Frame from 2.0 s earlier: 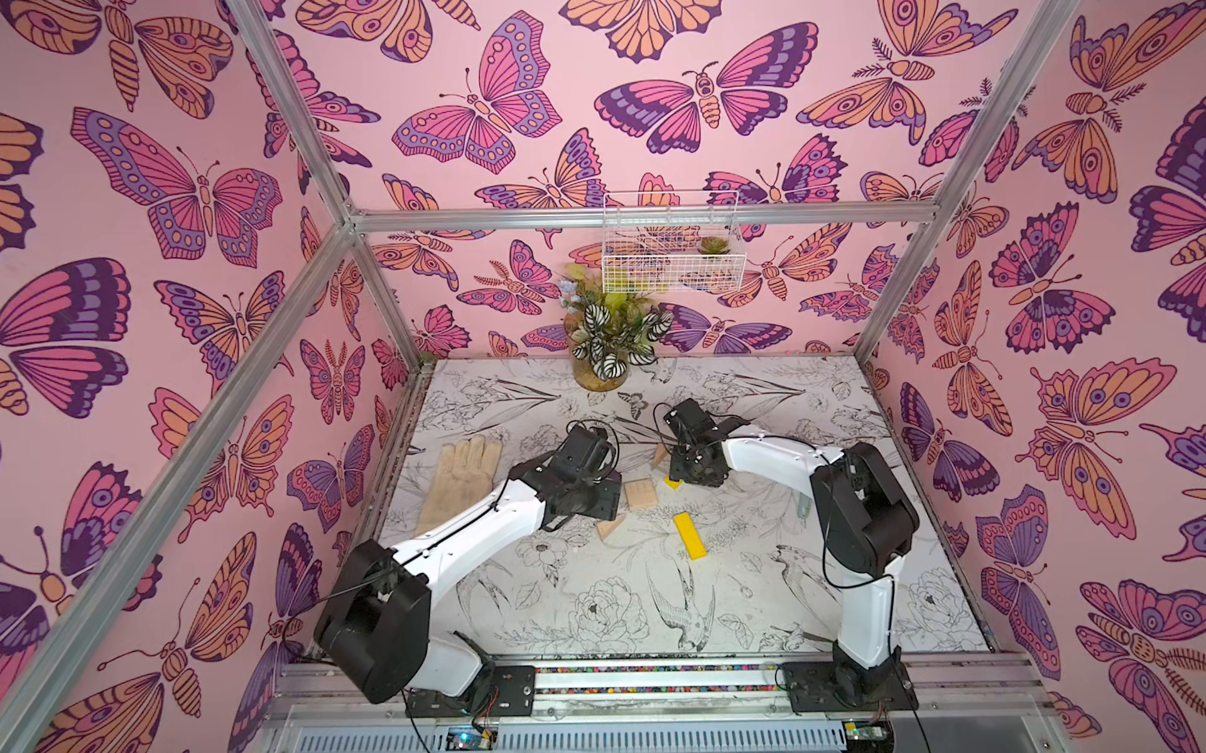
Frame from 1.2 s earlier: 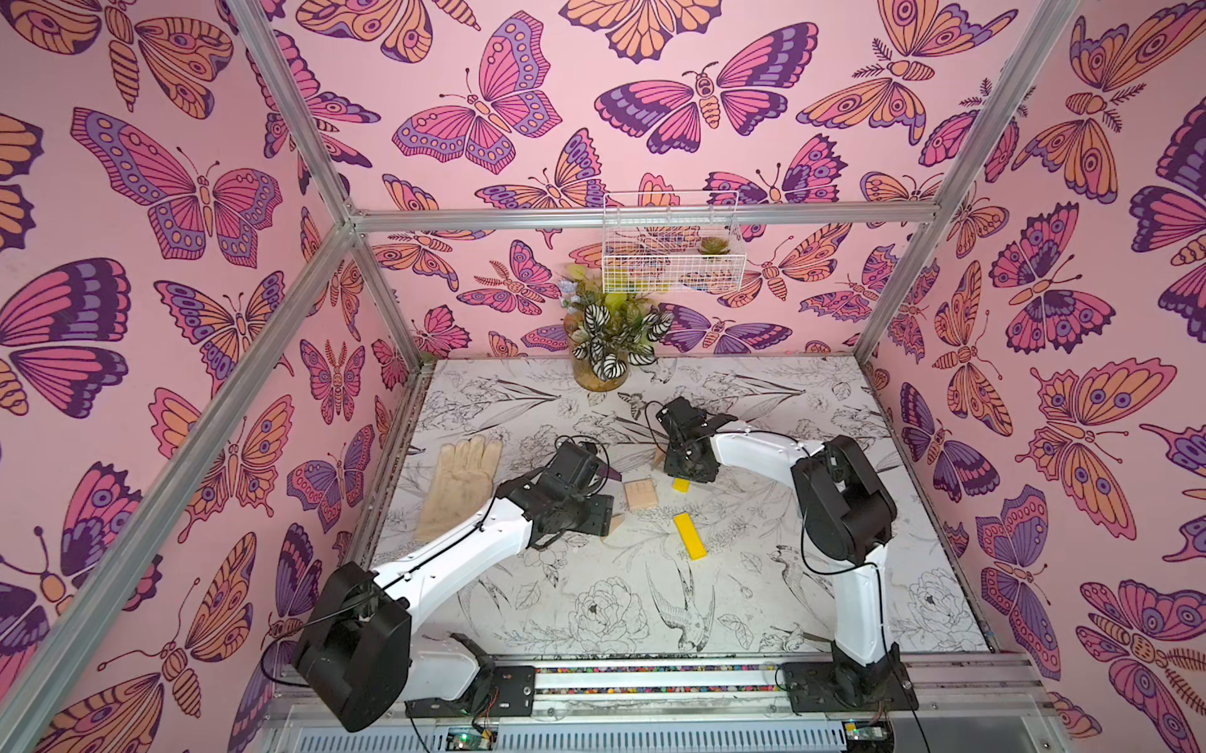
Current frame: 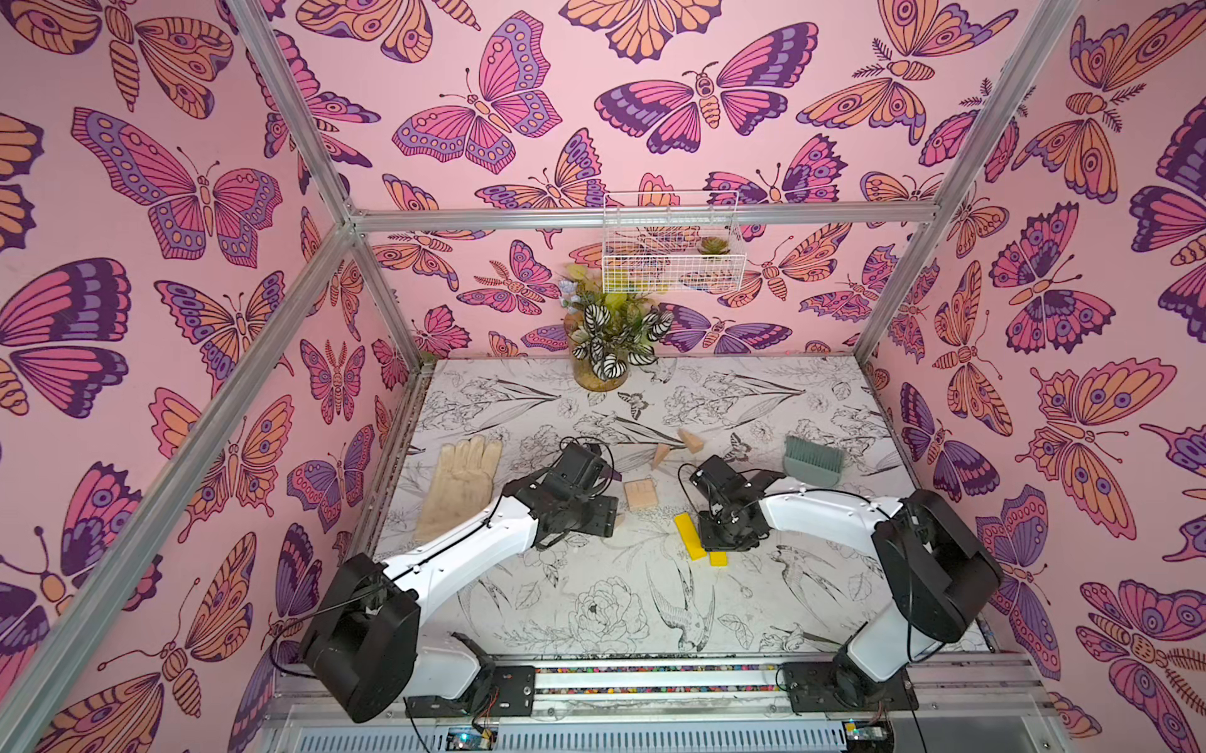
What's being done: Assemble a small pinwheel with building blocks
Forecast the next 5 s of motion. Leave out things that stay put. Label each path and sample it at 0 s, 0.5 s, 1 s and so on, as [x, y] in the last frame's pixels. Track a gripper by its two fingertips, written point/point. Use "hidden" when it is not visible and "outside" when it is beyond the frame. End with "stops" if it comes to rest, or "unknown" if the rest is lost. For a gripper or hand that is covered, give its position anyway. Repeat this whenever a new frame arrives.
robot's right gripper: [706, 544]/[723, 544] [702, 474]/[728, 475] [679, 436]/[698, 431] [690, 453]/[699, 449] [691, 498]/[700, 493] [676, 511]/[683, 504] [675, 519]/[681, 511] [676, 522]/[688, 508] [679, 520]/[691, 506] [681, 518]/[695, 503] [676, 542]/[696, 527]

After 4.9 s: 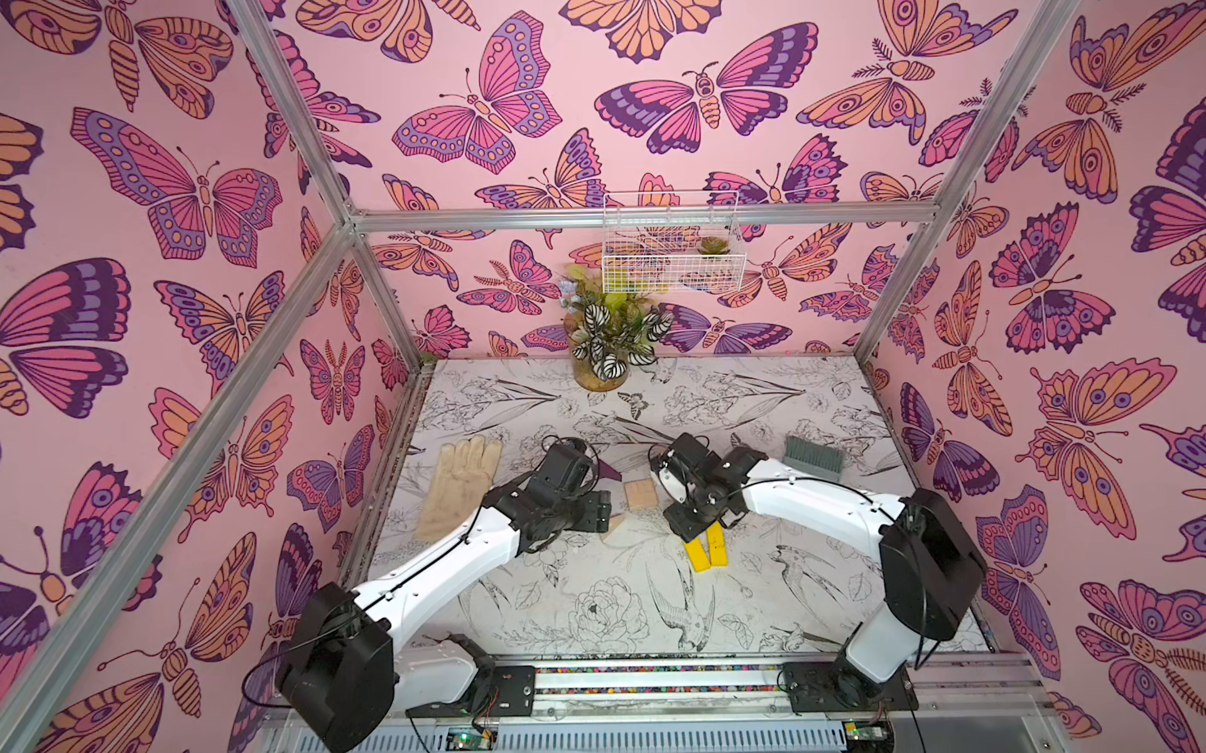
yellow rectangular block: [693, 548] [695, 548] [689, 547] [661, 535] [652, 533] stops
robot's left gripper: [572, 506]/[610, 509] [562, 515]/[601, 517] [562, 515]/[601, 517] [555, 512]/[595, 514] [552, 515]/[592, 516] stops
robot's right gripper: [673, 530]/[692, 515] [685, 554]/[705, 545] [681, 554]/[694, 548] [650, 539]/[664, 537] [643, 537]/[656, 535] stops

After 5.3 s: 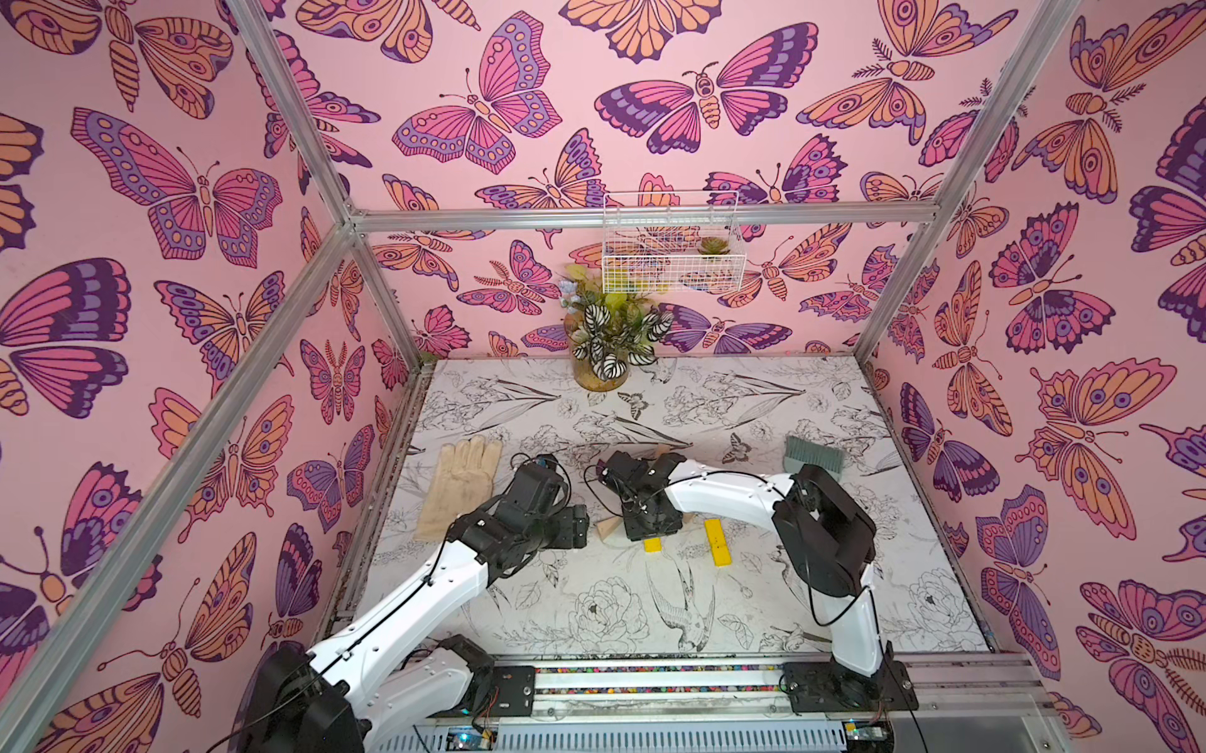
yellow rectangular block: [718, 542] [718, 542] [718, 542] [718, 542] [717, 542] [700, 547] [666, 563] [662, 573] stops
robot's right gripper: [637, 532]/[658, 529] [638, 528]/[660, 524] [682, 511]/[708, 509] [703, 531]/[728, 529] [706, 539]/[729, 538] [708, 543]/[722, 542] [651, 565]/[666, 562] [650, 572]/[665, 570] stops

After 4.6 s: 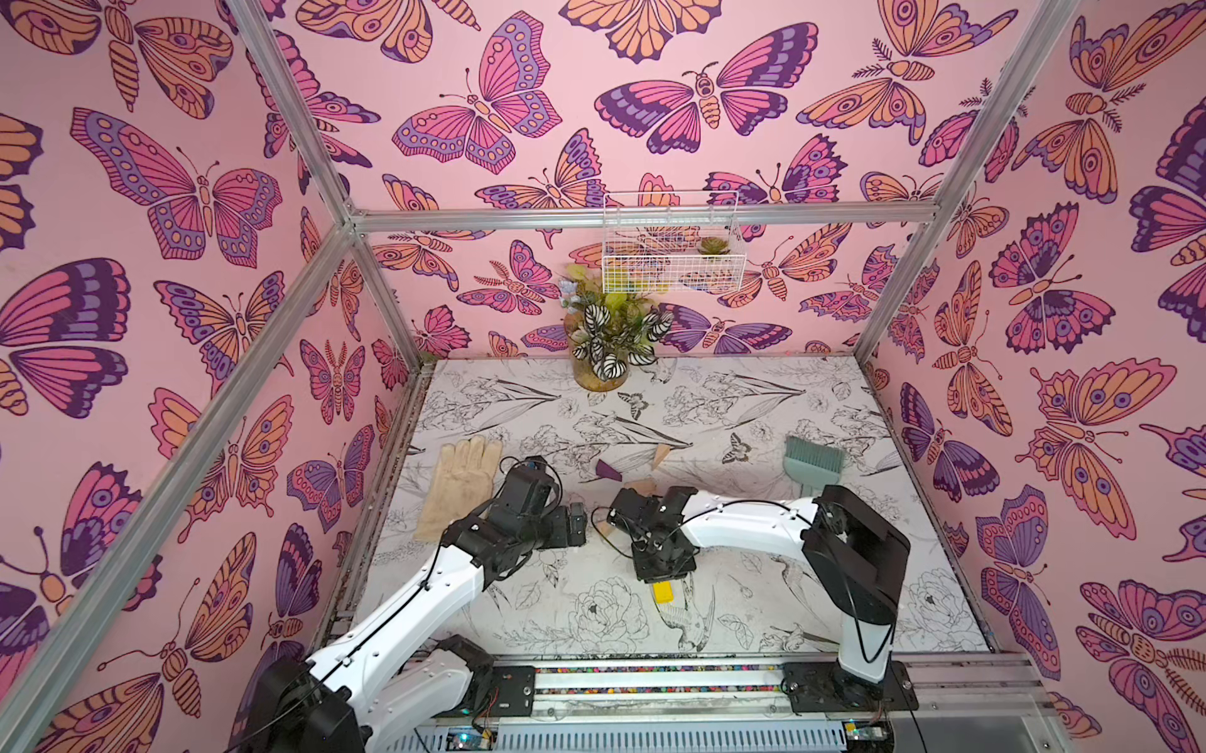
robot's right gripper: [650, 577]/[665, 575] [650, 576]/[664, 574] [650, 575]/[664, 573] [648, 575]/[666, 572] [641, 562]/[665, 559] [645, 523]/[669, 520] [641, 528]/[663, 524] [635, 526]/[657, 523] stops

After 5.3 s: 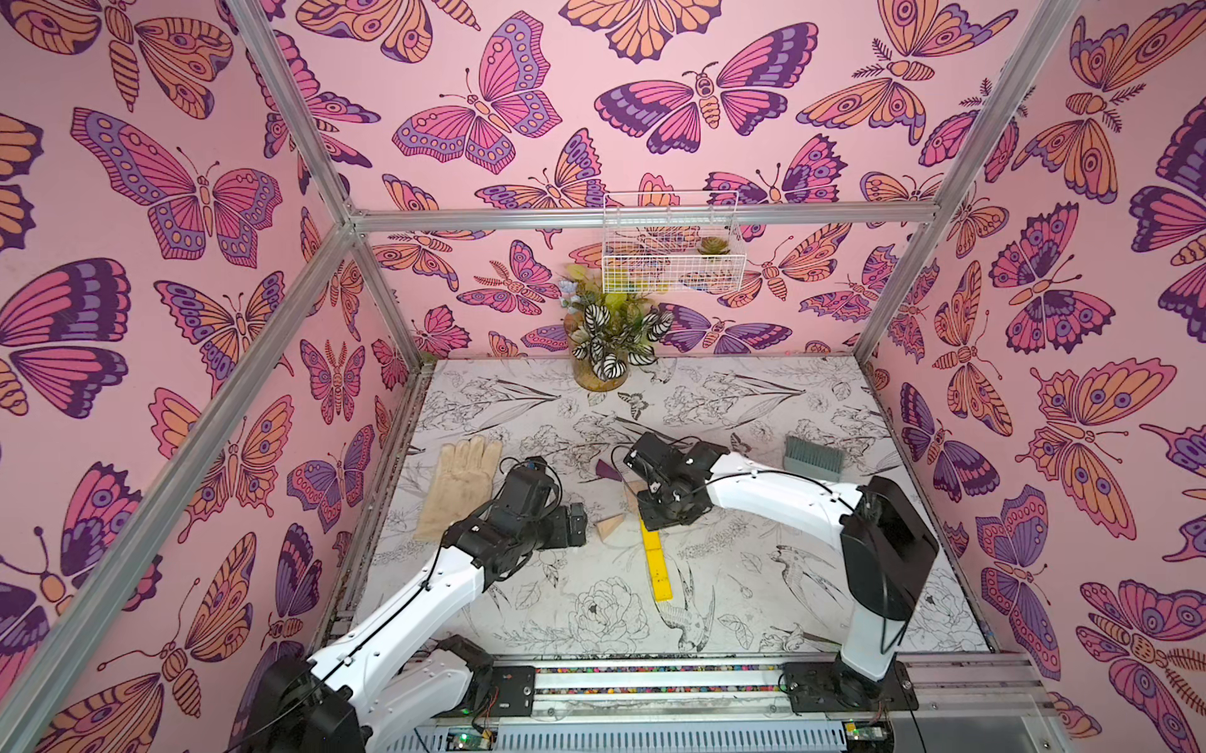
robot's left gripper: [538, 522]/[585, 518] [537, 520]/[585, 517] [535, 525]/[583, 521] [535, 526]/[583, 522] [535, 526]/[583, 522] [535, 526]/[583, 522] [534, 526]/[582, 522] [509, 495]/[558, 489] [463, 477]/[512, 469] [465, 476]/[511, 470] [465, 465]/[511, 460]
robot's right gripper: [646, 521]/[667, 516] [682, 596]/[684, 595] [673, 605]/[674, 605] [670, 608]/[671, 607] [669, 606]/[670, 606] [670, 604]/[670, 604] [670, 598]/[670, 598] [749, 476]/[753, 476] [783, 477]/[832, 480] [788, 462]/[833, 468] [787, 457]/[832, 462]

